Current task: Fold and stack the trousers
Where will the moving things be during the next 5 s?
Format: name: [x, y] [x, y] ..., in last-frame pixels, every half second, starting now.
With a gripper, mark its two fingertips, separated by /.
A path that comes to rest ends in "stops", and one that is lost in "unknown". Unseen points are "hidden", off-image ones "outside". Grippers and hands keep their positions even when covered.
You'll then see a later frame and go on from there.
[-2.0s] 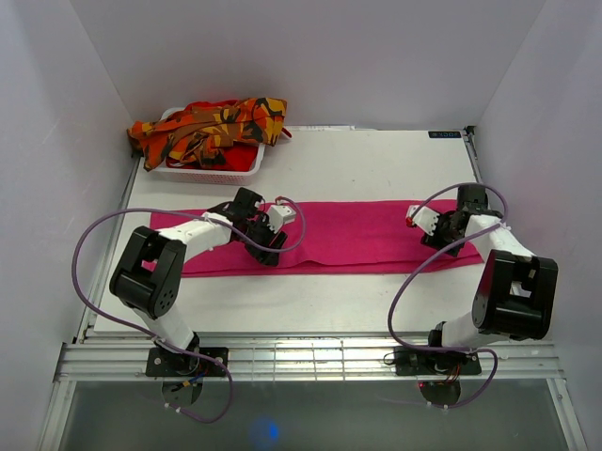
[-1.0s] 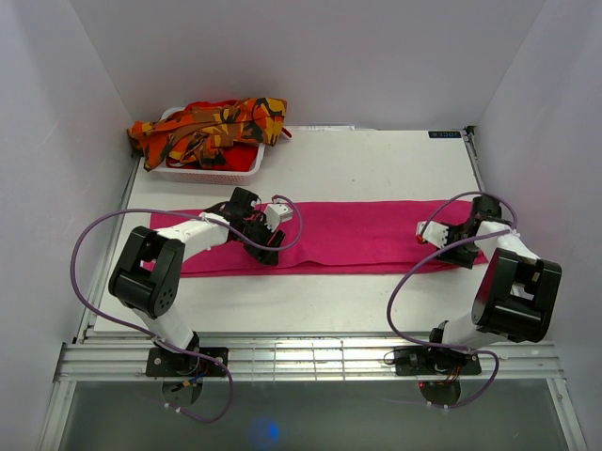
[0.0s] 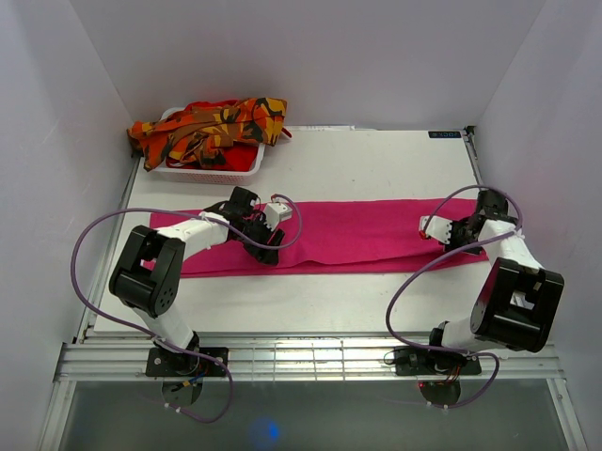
robot's left gripper: [267, 253]/[277, 263] [267, 253]/[276, 262] [267, 252]/[277, 262] [268, 252]/[277, 261] [272, 254]/[275, 259] [269, 258]/[272, 261] [278, 253]/[280, 260] [297, 256]/[301, 269] [306, 256]/[308, 265] [306, 261]/[306, 261] [304, 266]/[304, 266]
robot's right gripper: [463, 245]/[463, 245] [461, 260]/[461, 259] [466, 251]/[466, 251] [465, 266]/[466, 266] [468, 260]/[468, 260] [475, 265]/[481, 245] [477, 254]/[477, 254] [477, 249]/[477, 249] [477, 246]/[477, 246] [479, 241]/[479, 241] [476, 258]/[476, 258]

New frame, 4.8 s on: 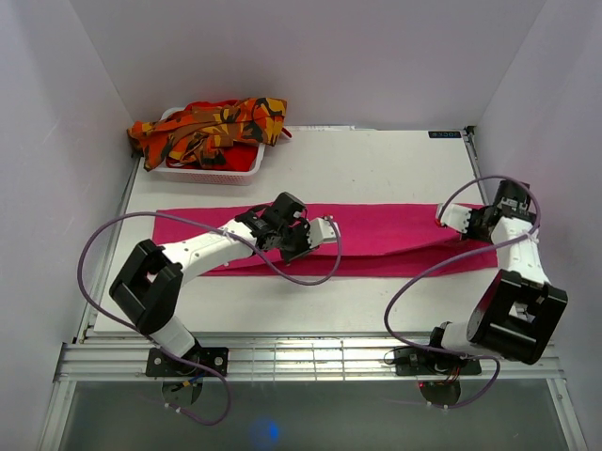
pink trousers: [324, 241] [323, 242] [322, 243] [321, 244] [318, 248] [317, 252] stops
robot's left gripper: [306, 257]/[306, 257] [305, 275]/[305, 275] [299, 269]/[299, 269] [300, 267]/[300, 267] [301, 271]/[301, 271] [302, 280]/[302, 280] [299, 280]/[299, 280] [300, 269]/[300, 269] [298, 284]/[298, 284] [242, 241]/[254, 253] [197, 270]/[200, 270]
robot's right gripper: [485, 233]/[485, 233] [476, 262]/[476, 262] [481, 248]/[481, 247] [479, 264]/[479, 264] [479, 261]/[479, 261] [480, 256]/[480, 256] [478, 276]/[478, 276] [480, 269]/[480, 269] [479, 268]/[479, 268] [477, 270]/[477, 270] [473, 271]/[473, 271]

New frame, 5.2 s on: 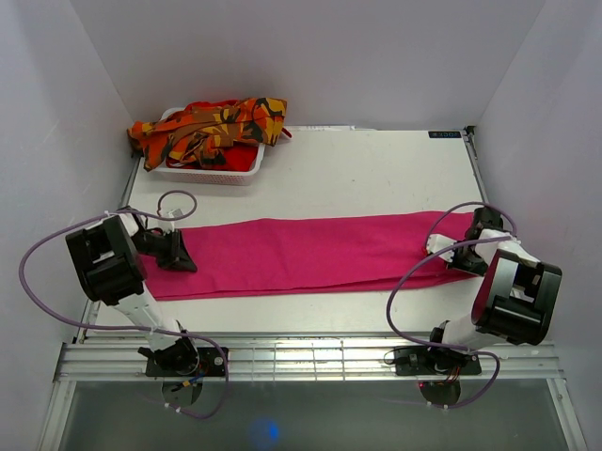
pink trousers: [313, 256] [311, 256] [312, 256] [313, 254] [315, 254] [316, 254] [315, 253] [312, 251] [299, 247] [330, 250] [337, 251]
robot's left gripper: [193, 270]/[194, 269] [177, 259]/[190, 260] [204, 243]/[217, 249] [189, 242]/[211, 242] [141, 249]/[168, 244] [131, 269]/[153, 264] [141, 260]/[151, 258] [144, 248]/[144, 248] [150, 208]/[150, 208] [249, 207]/[250, 207] [290, 219]/[291, 219]
robot's right gripper: [476, 272]/[476, 271] [479, 269]/[483, 252] [442, 258]/[451, 246] [449, 268]/[460, 260] [448, 258]/[470, 245] [448, 224]/[475, 210] [449, 220]/[477, 205] [445, 221]/[473, 206] [440, 228]/[467, 213] [438, 242]/[462, 231] [438, 251]/[461, 243]

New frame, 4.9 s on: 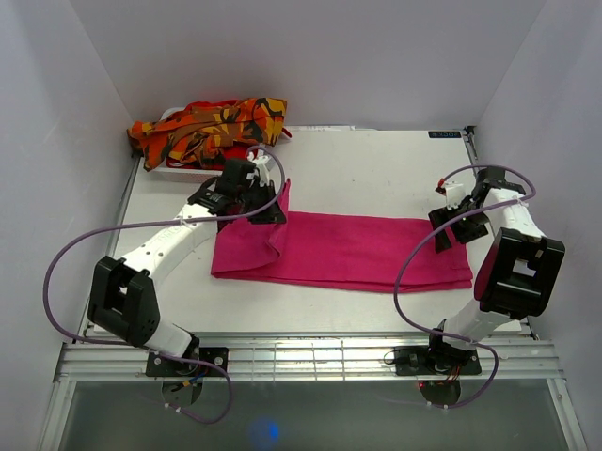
pink trousers: [337, 251] [342, 252] [343, 250] [348, 253] [352, 254] stops
robot's left gripper: [285, 219]/[286, 219] [310, 233]/[311, 233] [316, 244]/[317, 244] [320, 247]/[321, 247] [325, 247]/[330, 247] [295, 222]/[318, 224] [209, 215]/[232, 212] [211, 225]/[233, 221] stops
robot's right gripper: [437, 251]/[460, 243] [437, 251]/[460, 244] [436, 252]/[458, 245] [436, 256]/[456, 250] [433, 258]/[453, 254] [428, 240]/[444, 236] [353, 225]/[361, 222] [328, 224]/[337, 222] [326, 224]/[333, 222] [332, 223]/[333, 223] [336, 231]/[346, 229]

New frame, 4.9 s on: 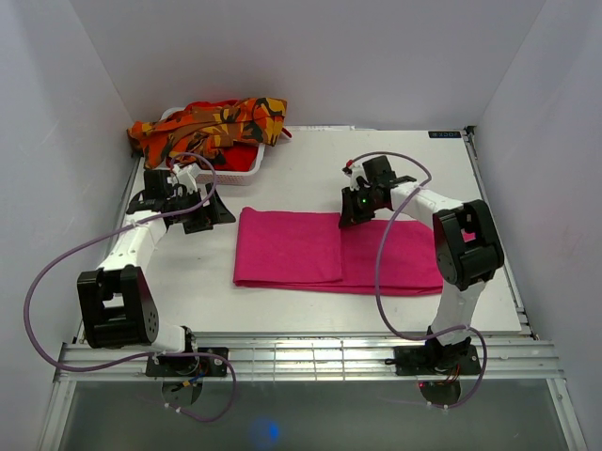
pink trousers: [357, 255] [357, 255] [357, 254] [357, 255] [358, 256] [358, 256] [357, 254] [357, 252] [356, 252] [360, 247] [363, 243]
robot's left gripper: [214, 226]/[234, 219] [214, 231]/[235, 224] [214, 232]/[235, 226] [214, 235]/[235, 228] [221, 248]/[239, 241] [237, 223]/[244, 221] [257, 229]/[259, 225] [250, 228]/[252, 225] [250, 265]/[252, 260] [224, 229]/[235, 224] [235, 241]/[242, 235]
robot's right gripper: [339, 226]/[342, 225] [334, 232]/[343, 231] [335, 237]/[335, 237] [337, 235]/[338, 235] [341, 243]/[341, 243] [341, 243]/[342, 243] [341, 242]/[341, 242] [339, 239]/[340, 239] [340, 238]/[340, 238] [332, 233]/[347, 233] [375, 217]/[396, 213]

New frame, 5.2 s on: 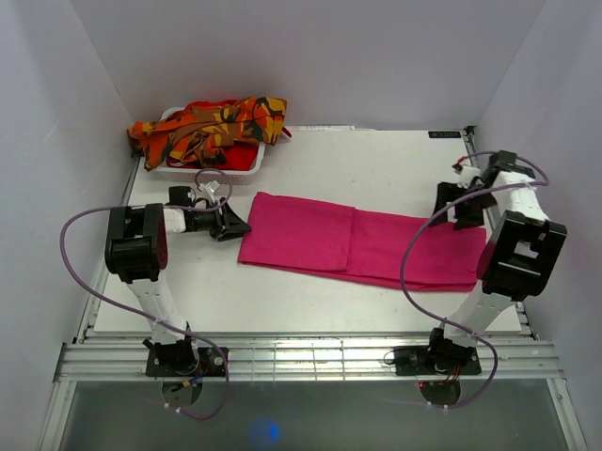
pink trousers: [363, 243] [361, 245] [333, 244] [305, 238] [301, 233] [317, 235] [322, 240] stops
robot's left gripper: [245, 234]/[251, 229] [251, 228]/[251, 228] [223, 222]/[223, 222] [206, 195]/[206, 195] [231, 183]/[231, 183] [314, 200]/[314, 200] [359, 230]/[359, 230] [372, 232]/[372, 232] [376, 236]/[376, 236] [382, 229]/[382, 229] [359, 231]/[378, 223]
robot's right gripper: [428, 225]/[451, 228] [469, 247]/[491, 254] [451, 243]/[467, 252] [415, 242]/[424, 247] [396, 243]/[396, 243] [389, 241]/[389, 241] [385, 240]/[385, 240] [378, 240]/[378, 240] [376, 240]/[376, 241] [375, 241]/[375, 241] [388, 237]/[392, 239]

